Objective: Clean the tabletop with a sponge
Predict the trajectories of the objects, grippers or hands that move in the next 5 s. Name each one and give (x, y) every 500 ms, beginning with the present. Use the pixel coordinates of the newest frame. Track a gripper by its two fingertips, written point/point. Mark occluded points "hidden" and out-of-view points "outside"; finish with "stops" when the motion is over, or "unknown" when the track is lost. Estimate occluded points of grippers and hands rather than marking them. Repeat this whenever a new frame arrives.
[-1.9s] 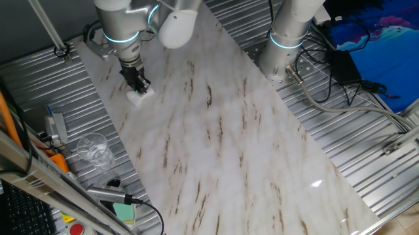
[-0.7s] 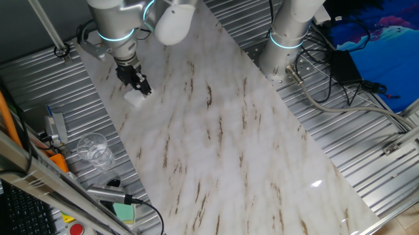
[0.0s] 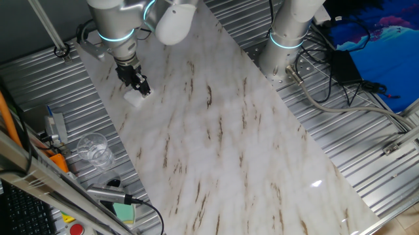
gripper: (145, 96)/(129, 86) (143, 96)/(131, 87) (142, 96)/(132, 87) (142, 96)/(131, 88) (142, 95)/(133, 88) (141, 94)/(133, 90) (141, 94)/(133, 90) (142, 94)/(134, 89) (138, 94)/(132, 91) (136, 92)/(136, 92) (139, 97)/(132, 93)

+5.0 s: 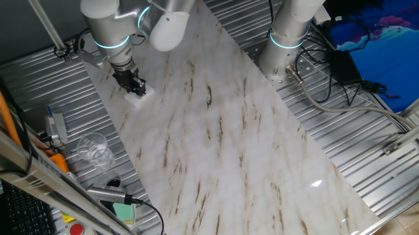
white sponge: (139, 96) (139, 96) (139, 96) (139, 96) (139, 96) (140, 96) (143, 98) (147, 99) (152, 101) (160, 105) (168, 108)
gripper: (139, 97)/(132, 93) (141, 98)/(129, 91) (141, 98)/(129, 91) (141, 98)/(130, 92) (136, 96)/(135, 96) (136, 97)/(136, 97) (137, 98)/(137, 98) (141, 100)/(141, 100) (148, 102)/(147, 102) (156, 105)/(156, 105) (163, 108)/(163, 108)

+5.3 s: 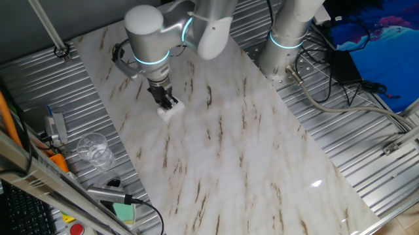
white sponge: (171, 110) (176, 114) (174, 112) (171, 110) (163, 104) (156, 99) (154, 95) (157, 98) (165, 105) (171, 112) (175, 118)
gripper: (166, 110)/(166, 110) (172, 115)/(172, 115) (173, 115)/(173, 114) (167, 110)/(167, 110) (157, 103)/(157, 103) (143, 93)/(143, 93) (145, 92)/(144, 92) (155, 98)/(154, 98) (162, 106)/(162, 106) (167, 113)/(167, 113) (172, 123)/(172, 123)

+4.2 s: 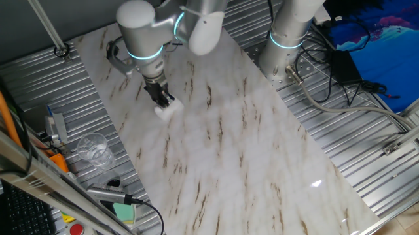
white sponge: (168, 108) (172, 114) (176, 120) (179, 124) (179, 124) (179, 124) (179, 124) (179, 124) (179, 125) (180, 125) (184, 127)
gripper: (163, 108)/(163, 108) (168, 115)/(168, 115) (173, 124)/(173, 123) (175, 125)/(174, 125) (175, 126)/(174, 125) (175, 126)/(175, 125) (175, 126)/(175, 126) (175, 126)/(175, 126) (175, 126)/(175, 126) (176, 128)/(176, 127) (183, 130)/(183, 130)

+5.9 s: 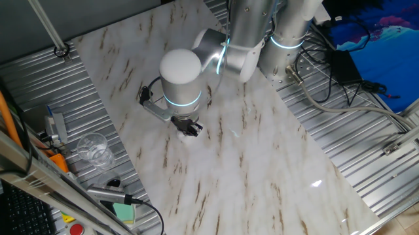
white sponge: (189, 133) (193, 138) (197, 142) (198, 143) (195, 141) (189, 134) (187, 133) (188, 135) (194, 142) (201, 148) (206, 147)
gripper: (187, 135)/(187, 134) (191, 139)/(190, 139) (195, 146)/(194, 145) (196, 146)/(196, 146) (190, 140)/(189, 140) (183, 134)/(182, 134) (179, 130)/(179, 130) (184, 138)/(183, 138) (190, 143)/(189, 142) (198, 149)/(197, 149) (202, 147)/(202, 147)

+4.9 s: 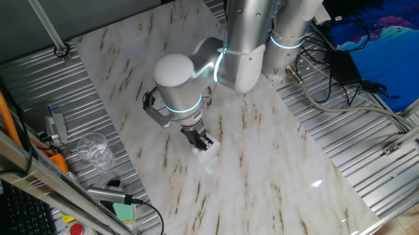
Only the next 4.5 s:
white sponge: (206, 149) (206, 135) (206, 125) (205, 122) (204, 121) (204, 121) (204, 121) (204, 121) (204, 121) (202, 112)
gripper: (202, 149)/(201, 148) (202, 133)/(202, 133) (200, 124)/(199, 124) (199, 123)/(199, 123) (199, 123)/(199, 123) (199, 123)/(199, 123) (199, 123)/(199, 122) (199, 122)/(198, 122) (199, 121)/(199, 121) (196, 110)/(195, 110)

